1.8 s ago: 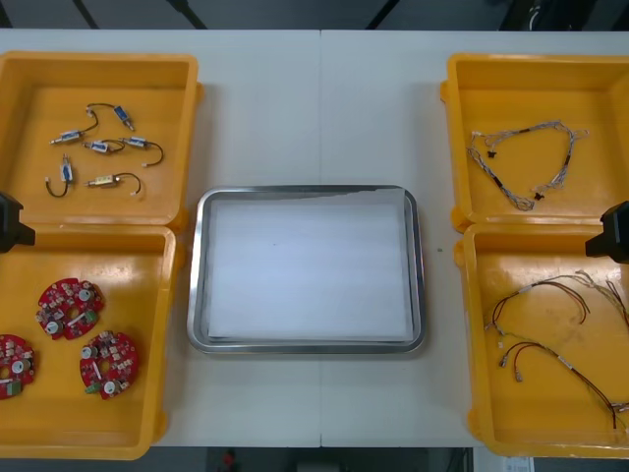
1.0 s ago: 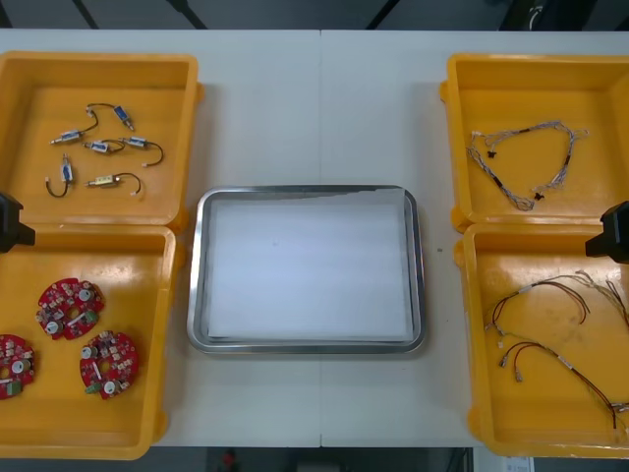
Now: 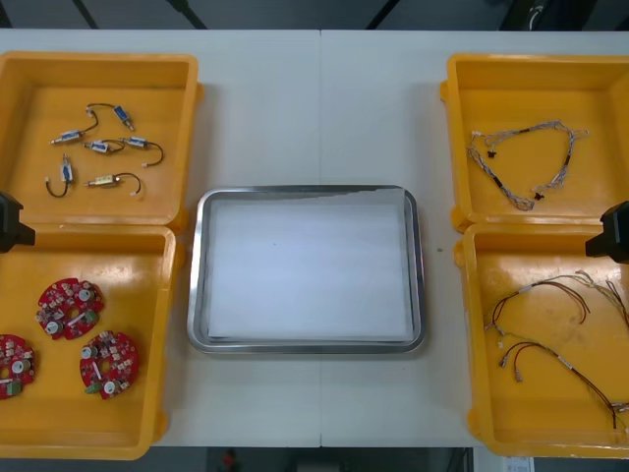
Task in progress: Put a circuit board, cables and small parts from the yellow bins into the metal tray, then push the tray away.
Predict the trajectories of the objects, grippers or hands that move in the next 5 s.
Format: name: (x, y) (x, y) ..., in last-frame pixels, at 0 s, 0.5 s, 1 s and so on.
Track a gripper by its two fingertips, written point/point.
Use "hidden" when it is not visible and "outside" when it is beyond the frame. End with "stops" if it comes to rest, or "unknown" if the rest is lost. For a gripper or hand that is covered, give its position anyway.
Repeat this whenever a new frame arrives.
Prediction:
left gripper: (33, 239)/(0, 254) (33, 239)/(0, 254) (36, 248)/(0, 263) (37, 259)/(0, 274) (28, 285)/(0, 296) (20, 311)/(0, 319) (11, 328)/(0, 333) (7, 323)/(0, 330) (15, 325)/(0, 339) (23, 336)/(0, 353) (30, 345)/(0, 364)
right gripper: (587, 251)/(627, 264) (587, 251)/(627, 264) (592, 272)/(627, 285) (601, 297)/(627, 311) outside outside outside (618, 349)/(627, 349) (612, 354)/(627, 351) (610, 358)/(627, 351) (615, 352)/(627, 347)

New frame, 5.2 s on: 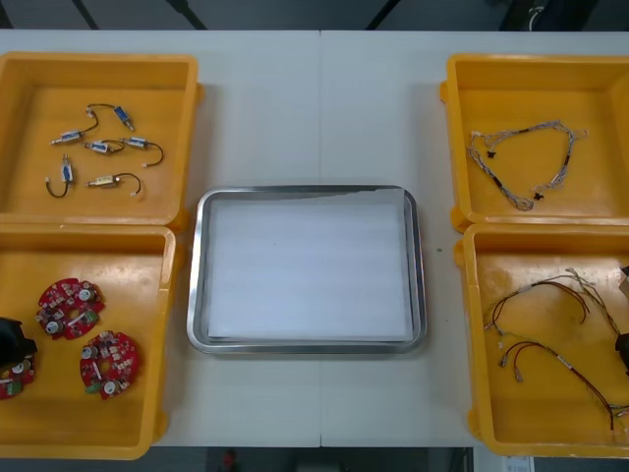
round red circuit board: (6, 367) (6, 367) (6, 367) (5, 369) (2, 378) (7, 371) (2, 352) hidden (2, 274) (47, 259) (120, 264)
red, black and yellow cable: (615, 340) (620, 325) (620, 316) (610, 276) (598, 247) (582, 246) stops
left gripper: (34, 348)/(0, 369) (42, 362)/(5, 383) (39, 361)/(3, 382) (36, 362)/(3, 381) (27, 366)/(10, 376) (31, 358)/(15, 368) (16, 335)/(0, 345) outside (10, 252)/(0, 262) (70, 237)/(55, 247) (141, 242)/(127, 252)
right gripper: (618, 348)/(627, 344) outside outside (627, 273)/(627, 269) (615, 247)/(622, 242) (594, 247)/(601, 242) stops

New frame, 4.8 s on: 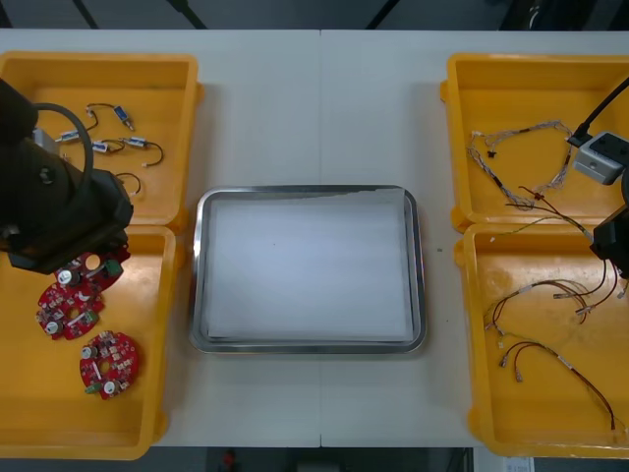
round red circuit board: (92, 262) (161, 266) (217, 289) (240, 297) (240, 300) (244, 301) stops
red, black and yellow cable: (582, 246) (582, 246) (582, 246) (582, 246) (582, 246) (582, 246) (580, 247) (558, 257) (499, 270) (424, 283) (376, 296)
left gripper: (114, 239)/(99, 249) (183, 247)/(168, 257) (237, 270)/(223, 280) (258, 280)/(245, 290) (260, 283)/(245, 294) (269, 279)/(241, 298) (275, 251)/(238, 277) (221, 202)/(180, 224) (146, 165)/(102, 183) (82, 138)/(37, 156) outside
right gripper: (594, 247)/(601, 242) (594, 247)/(601, 242) (594, 247)/(601, 242) (594, 247)/(601, 242) (594, 247)/(601, 242) (594, 247)/(601, 242) (592, 248)/(599, 243) (572, 258)/(578, 252) (515, 268)/(520, 262) (443, 277)/(445, 270) (392, 289)/(393, 282)

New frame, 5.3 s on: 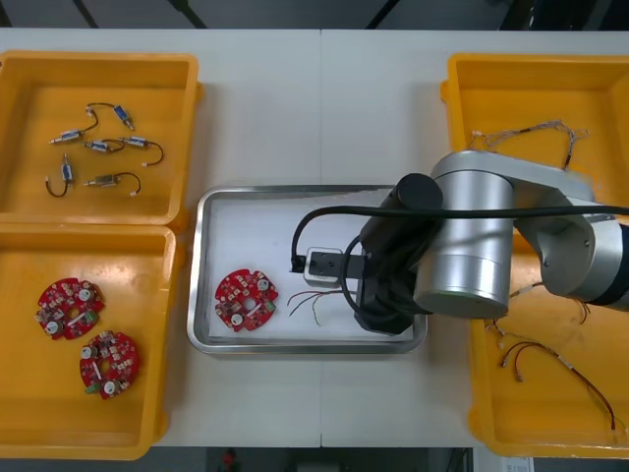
left gripper: outside (32, 67)/(34, 103) (49, 89)/(59, 119) (59, 112)/(70, 141) (58, 119)/(68, 148) (60, 116)/(69, 145) (62, 118)/(71, 147) (64, 120)/(73, 150) (66, 123)/(74, 152) (67, 124)/(76, 152) (68, 132)/(72, 145)
right gripper: (365, 297)/(366, 290) (358, 298)/(359, 291) (357, 307)/(360, 278) (384, 285)/(388, 251) (445, 234)/(447, 199) (504, 192)/(515, 168) (541, 167)/(572, 166) (578, 146)/(617, 158) (587, 139)/(622, 151) (578, 136)/(611, 152) (559, 146)/(589, 160)

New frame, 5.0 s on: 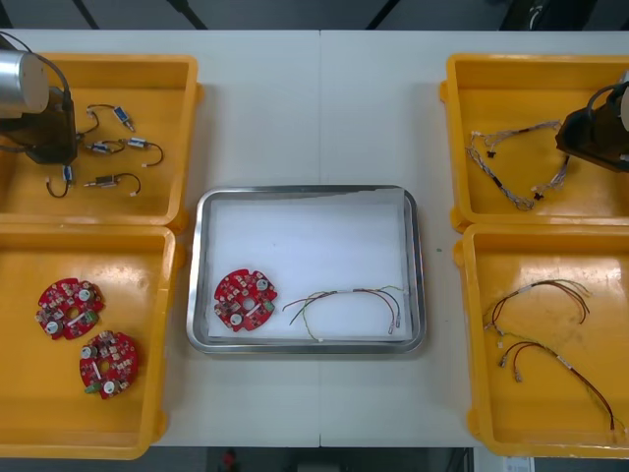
small solenoid with black lead: (76, 133) (77, 135) (68, 130) (60, 123) (98, 118) (135, 146) (173, 177) (215, 207) (239, 233) (247, 239) (249, 238)
grey twisted cable: (564, 160) (562, 160) (563, 160) (566, 161) (578, 164) (580, 168) (574, 168) (562, 160) (553, 155) stops
left gripper: (68, 132)/(72, 145) (68, 134)/(71, 145) (61, 126)/(60, 138) (54, 115)/(47, 127) (92, 108)/(82, 121) (131, 133)/(119, 146) (167, 166)/(155, 179) (208, 199)/(198, 211) (234, 226)/(226, 236) (242, 232)/(234, 242) (243, 223)/(228, 239)
right gripper: (559, 146)/(589, 160) (560, 152)/(574, 158) (565, 153)/(573, 157) (568, 153)/(576, 157) (582, 152)/(589, 151) (584, 154)/(591, 150) (576, 156)/(582, 151) (567, 151)/(572, 145) (561, 147)/(566, 142) stops

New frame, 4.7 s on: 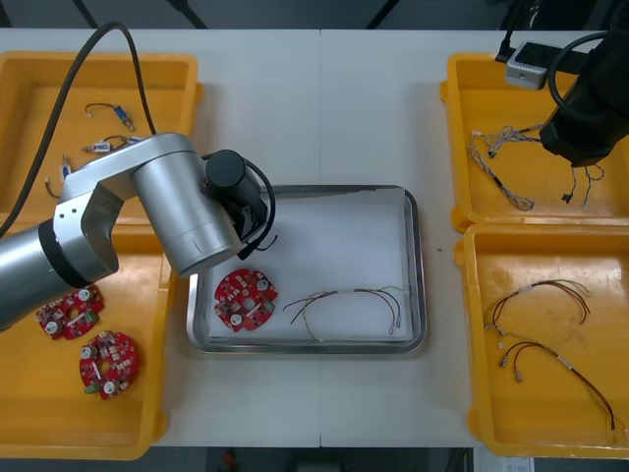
grey twisted cable: (551, 154) (551, 154) (551, 154) (543, 154) (491, 159) (408, 181) (363, 212) (348, 228) stops
left gripper: (244, 231)/(236, 241) (243, 217)/(224, 238) (243, 203)/(211, 235) (147, 143)/(115, 171) (76, 134)/(35, 150) (53, 134)/(12, 147) (52, 141)/(11, 148) (62, 155)/(24, 161) (75, 170)/(38, 173) (80, 176)/(45, 179) (82, 177)/(49, 180)
right gripper: (559, 147)/(564, 142) (559, 147)/(564, 142) (559, 147)/(564, 142) (551, 146)/(556, 140) (497, 151)/(502, 145) (410, 175)/(413, 169) (364, 208)/(366, 201) (350, 226)/(351, 219) (348, 231)/(350, 216) (358, 229)/(362, 202) (394, 194)/(403, 161)

